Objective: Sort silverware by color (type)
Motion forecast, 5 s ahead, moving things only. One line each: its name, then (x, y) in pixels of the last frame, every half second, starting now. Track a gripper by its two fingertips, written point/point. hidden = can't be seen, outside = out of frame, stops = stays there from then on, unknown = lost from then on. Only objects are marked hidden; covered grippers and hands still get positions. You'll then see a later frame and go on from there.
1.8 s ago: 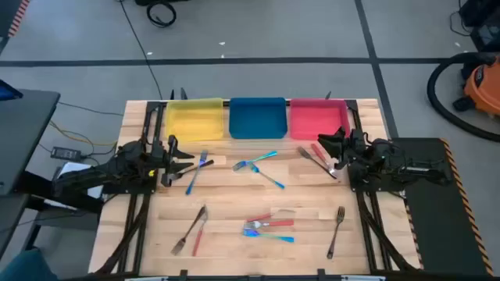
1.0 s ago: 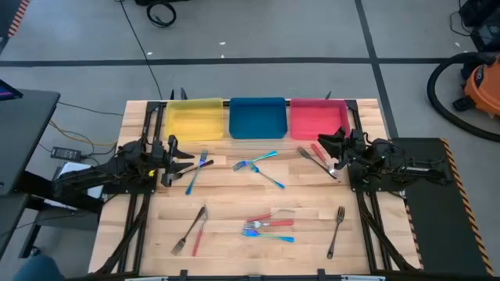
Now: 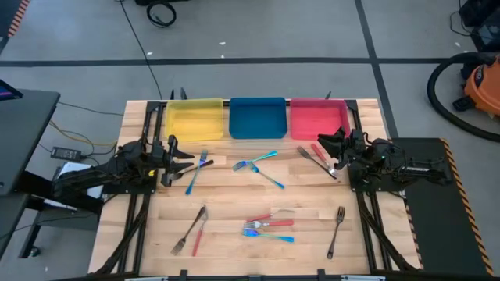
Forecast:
robot's left gripper: (194, 157)/(194, 163) (194, 157)/(194, 163) (194, 157)/(194, 162) (195, 156)/(194, 162) (195, 152)/(195, 157) (195, 152)/(195, 157) (195, 150)/(195, 155) (195, 150)/(195, 155) (194, 148)/(195, 154) (193, 146)/(194, 152) (194, 144)/(195, 151)

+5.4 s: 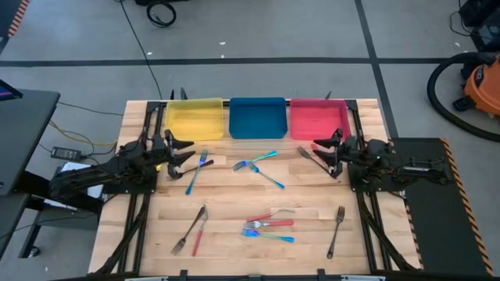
robot's left gripper: (194, 143)/(196, 151) (192, 136)/(194, 143) (199, 140)/(202, 144) (200, 135)/(203, 140) (200, 144)/(205, 148) (201, 148)/(206, 152) (202, 147)/(206, 151) (201, 147)/(206, 151) (202, 148)/(207, 152) (201, 150)/(206, 154) (203, 154)/(208, 158)
robot's right gripper: (313, 151)/(314, 142) (316, 148)/(316, 137) (323, 141)/(323, 131) (316, 146)/(316, 137) (311, 151)/(312, 142) stops

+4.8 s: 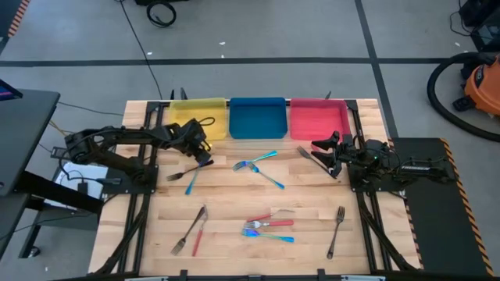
robot's left gripper: (203, 153)/(208, 157) (205, 154)/(209, 157) (208, 155)/(211, 158) (212, 156)/(214, 158) (213, 156)/(213, 157) (216, 155)/(217, 156) (221, 158)/(223, 160) (231, 156)/(233, 159) (232, 157)/(233, 162) (219, 155)/(222, 159) (218, 153)/(221, 157)

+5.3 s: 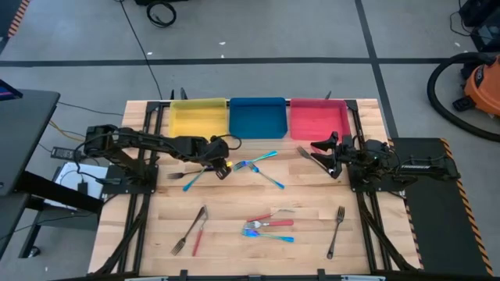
iridescent blue fork: (198, 176) (198, 176) (198, 176) (198, 175) (199, 172) (200, 167) (201, 138) (191, 119) (196, 121) (200, 123) (204, 124)
robot's left gripper: (221, 157)/(225, 162) (213, 152)/(219, 158) (213, 157)/(219, 163) (214, 159)/(218, 162) (215, 159)/(218, 161) (219, 153)/(221, 156) (221, 125)/(223, 128) (209, 104)/(211, 107) (214, 110)/(216, 113) (215, 108)/(219, 114) (217, 104)/(221, 110)

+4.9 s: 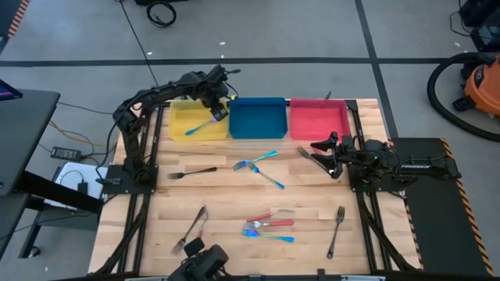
red-handled fork: (323, 159) (323, 159) (323, 159) (323, 159) (323, 159) (323, 159) (323, 159) (323, 152) (320, 130) (319, 115) (319, 118)
robot's left gripper: (216, 105)/(220, 111) (222, 110)/(226, 116) (225, 118)/(228, 126) (226, 120)/(228, 128) (226, 120)/(227, 128) (226, 120)/(228, 128) (226, 120)/(227, 128) (226, 120)/(227, 129) (226, 120)/(227, 129) (220, 125)/(222, 133) (220, 124)/(222, 133)
robot's right gripper: (311, 154)/(311, 144) (309, 153)/(309, 143) (310, 145)/(314, 137) (322, 158)/(330, 153) (321, 163)/(330, 158) (320, 162)/(329, 158) (322, 162)/(327, 159) (327, 161)/(329, 160) (317, 128)/(319, 127) (317, 111)/(319, 110) (314, 118)/(316, 116)

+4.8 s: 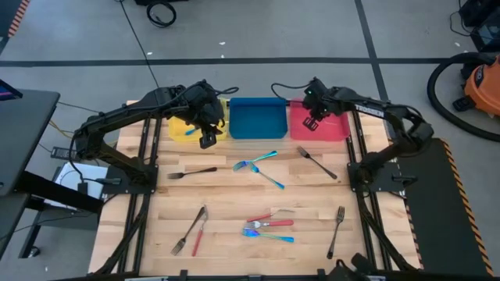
red-handled fork: (270, 215) (270, 215) (270, 215) (270, 215) (270, 215) (270, 215) (270, 215) (270, 215) (270, 210) (271, 189) (272, 167)
robot's left gripper: (220, 124)/(222, 132) (220, 124)/(221, 133) (220, 124)/(221, 133) (233, 133)/(233, 141) (237, 147)/(238, 155) (258, 184)/(257, 192) (269, 201)/(269, 210) (270, 208)/(270, 216) (267, 210)/(267, 218) (268, 209)/(268, 210) (272, 179)/(273, 180)

